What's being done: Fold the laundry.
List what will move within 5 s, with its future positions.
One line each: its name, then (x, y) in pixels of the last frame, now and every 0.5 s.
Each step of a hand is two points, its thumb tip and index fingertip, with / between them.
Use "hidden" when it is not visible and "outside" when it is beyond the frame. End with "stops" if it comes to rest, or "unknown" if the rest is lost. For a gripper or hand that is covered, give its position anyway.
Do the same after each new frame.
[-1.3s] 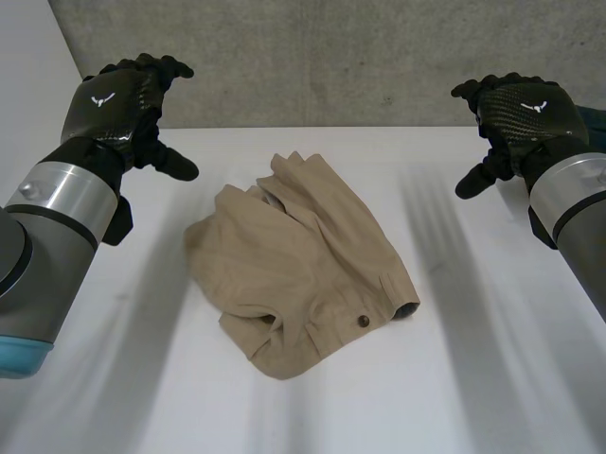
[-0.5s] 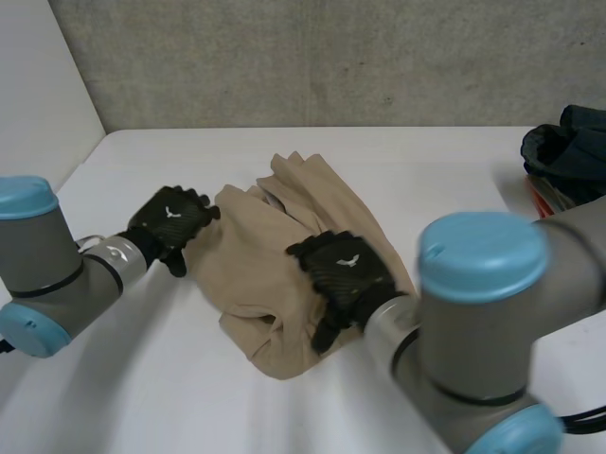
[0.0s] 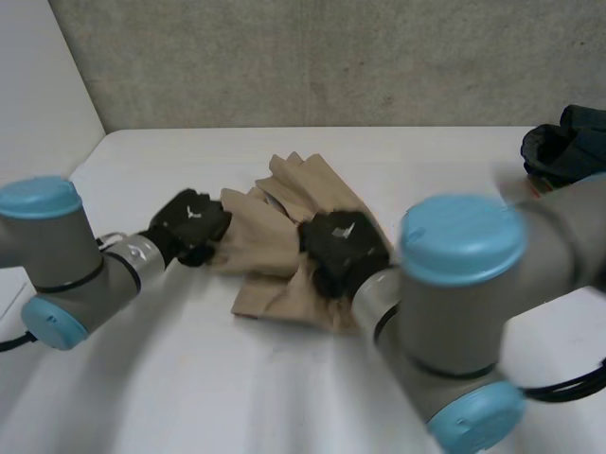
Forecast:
khaki shorts: (301, 248) (313, 257) (326, 267) (338, 276) (362, 219) (350, 152) (336, 119) (347, 233) (356, 323) (356, 306) (348, 329)
left robot hand: (210, 253)/(227, 223) (225, 234)/(241, 207) (239, 215)/(254, 191) (254, 196)/(267, 175) (206, 163)/(220, 140) (197, 128)/(210, 99) (197, 127)/(212, 90) (192, 260)/(227, 210) (191, 373)/(247, 305) (230, 435)/(261, 373) (223, 451)/(245, 430)
right robot hand: (320, 284)/(303, 244) (337, 320)/(326, 271) (353, 356)/(349, 299) (370, 392)/(372, 326) (488, 191)/(463, 140) (468, 122)/(444, 77) (430, 121)/(410, 81) (457, 261)/(432, 226) (476, 359)/(447, 327) (466, 312)/(440, 275) (490, 364)/(458, 327)

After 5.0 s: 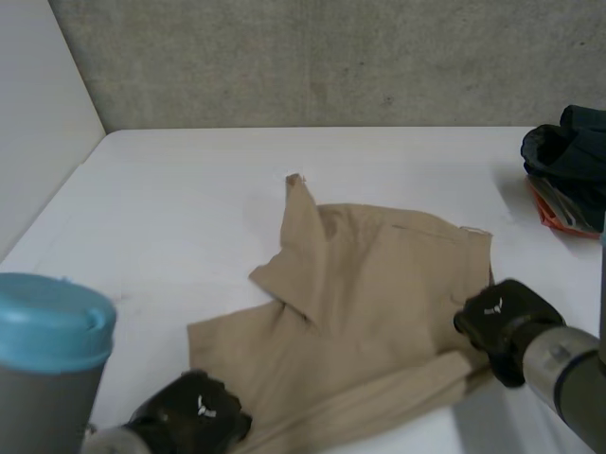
khaki shorts: (348, 329) (346, 328) (343, 326) (339, 323) (339, 322) (341, 314) (358, 246) (365, 252) (367, 250) (356, 256) (340, 267)
left robot hand: (223, 451)/(245, 430) (225, 382)/(246, 359) (227, 313)/(246, 287) (220, 262)/(237, 234) (198, 295)/(234, 230) (241, 403)/(269, 353) (256, 187)/(268, 151) (265, 205)/(287, 123) (246, 207)/(267, 118) (246, 205)/(267, 112) (278, 245)/(298, 162)
right robot hand: (490, 364)/(458, 327) (488, 364)/(457, 328) (485, 364)/(456, 329) (481, 364)/(454, 328) (482, 348)/(453, 308) (484, 333)/(454, 290) (457, 220)/(442, 182) (476, 265)/(455, 188) (408, 245)/(386, 190) (371, 233)/(348, 170) (378, 259)/(352, 176)

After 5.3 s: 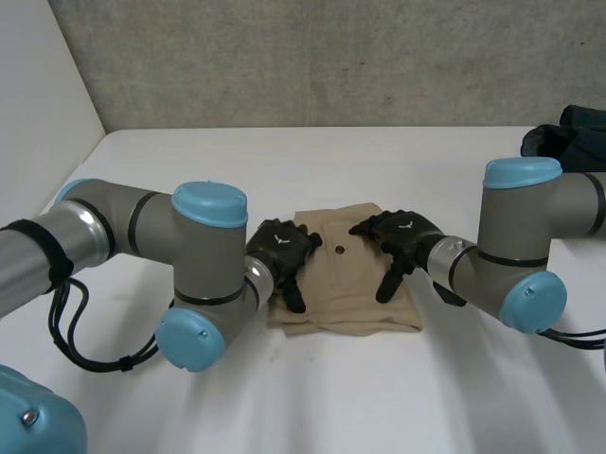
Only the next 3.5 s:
khaki shorts: (341, 271) (336, 267) (331, 263) (348, 211) (507, 123) (592, 123) (590, 138) (595, 134)
left robot hand: (299, 309)/(318, 241) (307, 275)/(344, 192) (315, 241)/(371, 142) (316, 201)/(383, 88) (323, 178)/(391, 51) (340, 184)/(412, 53) (338, 169)/(403, 34) (328, 141)/(381, 0)
right robot hand: (382, 299)/(351, 232) (376, 292)/(350, 235) (371, 286)/(349, 238) (383, 210)/(370, 164) (498, 120)/(504, 72) outside outside outside

